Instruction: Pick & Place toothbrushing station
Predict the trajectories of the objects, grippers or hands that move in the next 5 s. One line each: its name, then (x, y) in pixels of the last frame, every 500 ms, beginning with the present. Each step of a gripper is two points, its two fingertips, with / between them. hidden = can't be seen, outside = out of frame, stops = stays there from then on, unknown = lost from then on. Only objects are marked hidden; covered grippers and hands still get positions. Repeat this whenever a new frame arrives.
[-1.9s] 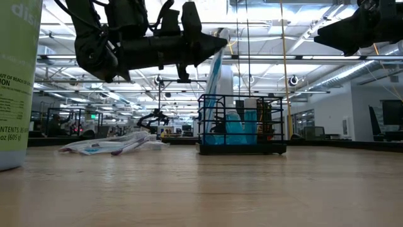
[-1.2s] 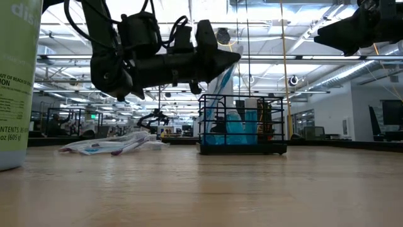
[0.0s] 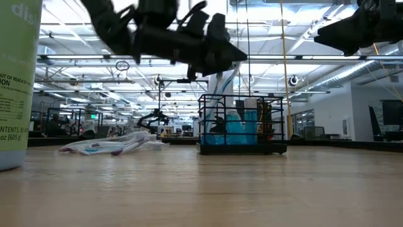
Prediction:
wrapped blue toothbrush: (224, 88) (225, 88) (227, 87) (227, 86) (214, 80) (208, 76) (210, 83) (213, 94) (211, 100) (212, 99) (214, 96)
robot's left gripper: (238, 65)/(247, 57) (242, 68)/(251, 62) (245, 67)/(246, 67) (250, 57)/(250, 57) (224, 47)/(224, 47) (214, 48)/(214, 48) (219, 56)/(219, 56) (224, 74)/(224, 74) (215, 89)/(221, 84) (216, 84)/(225, 81) (218, 61)/(227, 56)

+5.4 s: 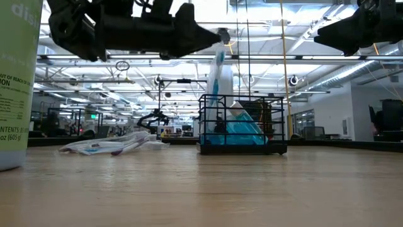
wrapped purple toothbrush: (108, 142) (108, 142) (108, 142) (108, 142) (106, 142) (105, 143) (104, 144) (104, 144) (104, 144) (102, 144) (98, 141)
robot's left gripper: (213, 44)/(221, 40) (212, 65)/(220, 62) (186, 52)/(196, 55) (135, 108)/(146, 110) (124, 147)/(137, 148) (126, 137)/(138, 138) (149, 130)/(160, 127) (128, 130)/(135, 129) (91, 136)/(99, 137) (80, 148)/(90, 151) (84, 148)/(87, 149)

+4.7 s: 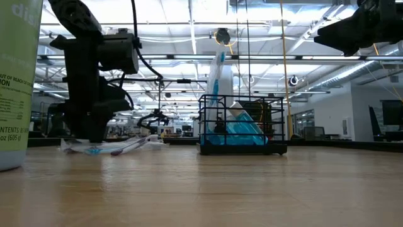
wrapped purple toothbrush: (101, 144) (96, 140) (160, 89) (209, 47) (223, 28) (234, 19) (238, 19) (239, 22) (239, 23) (241, 22) (251, 31)
robot's left gripper: (82, 148)/(90, 150) (86, 143)/(89, 144) (143, 101)/(146, 101) (202, 58)/(204, 56) (221, 25)/(222, 23) (242, 25)/(243, 22) (241, 28)/(242, 26) (240, 34)/(241, 32) (240, 36)/(241, 34) (231, 29)/(235, 23) outside
robot's right gripper: (318, 39)/(315, 45) (318, 39)/(315, 45) (318, 39)/(315, 45) (318, 39)/(315, 45) (318, 27)/(315, 36) (311, 21)/(307, 32) (267, 25)/(267, 37) outside/(246, 13) outside/(247, 5) outside (249, 1)/(249, 1)

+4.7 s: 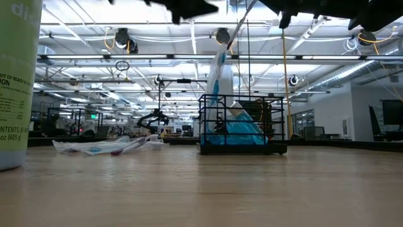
wrapped purple toothbrush: (242, 21) (257, 37) (258, 56) (256, 77) (255, 97) (257, 99) (261, 98) (265, 96) (260, 100) (255, 103) (256, 107)
robot's left gripper: (217, 9)/outside (157, 4)/outside (139, 25)/(143, 12) stops
robot's right gripper: outside (251, 16)/(251, 16) (254, 50)/(254, 51) (255, 70)/(255, 71) (246, 87)/(246, 88) (247, 90)/(247, 91) (246, 67)/(247, 74) (252, 60)/(253, 69) (248, 85)/(247, 93) (244, 83)/(246, 89) (244, 85)/(247, 90)

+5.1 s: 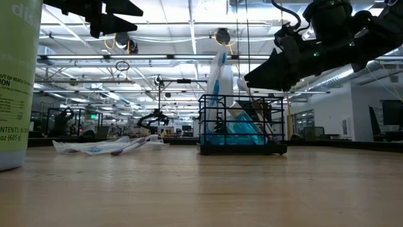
wrapped purple toothbrush: (256, 108) (256, 108) (255, 106) (254, 105) (253, 103) (249, 103) stops
robot's left gripper: (138, 27)/(143, 14) (138, 28)/(143, 15) (138, 28)/(143, 14) (138, 28)/(143, 14) (138, 28)/(143, 14) (140, 31)/(145, 19) stops
robot's right gripper: (244, 84)/(246, 90) (248, 71)/(250, 78) (247, 91)/(250, 97) (242, 92)/(244, 94) (240, 79)/(240, 79) (237, 86)/(237, 86) (234, 80)/(234, 80) (238, 71)/(238, 71) (238, 88)/(238, 88) (238, 89)/(238, 89) (237, 71)/(242, 76)

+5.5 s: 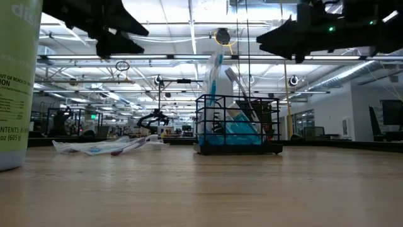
wrapped purple toothbrush: (134, 145) (134, 145) (134, 145) (134, 145) (135, 136) (155, 110) (187, 74) (219, 38) (223, 41) (227, 45) (231, 47)
robot's left gripper: (145, 50)/(149, 34) (149, 114)/(163, 105) (139, 139)/(157, 135) (143, 138)/(153, 136) (147, 138)/(148, 138) (164, 85)/(164, 85) outside (230, 14)/(230, 13) (240, 28)/(241, 28) (240, 30)/(240, 30) (237, 19)/(241, 13)
robot's right gripper: (256, 45)/(260, 52) (271, 40)/(274, 46) (270, 42)/(273, 48) (271, 42)/(273, 48) (271, 43)/(273, 48) (270, 45)/(273, 50) (263, 45)/(265, 51) (252, 26)/(252, 39) (236, 21)/(236, 35) (234, 27)/(234, 31) (236, 24)/(236, 25)

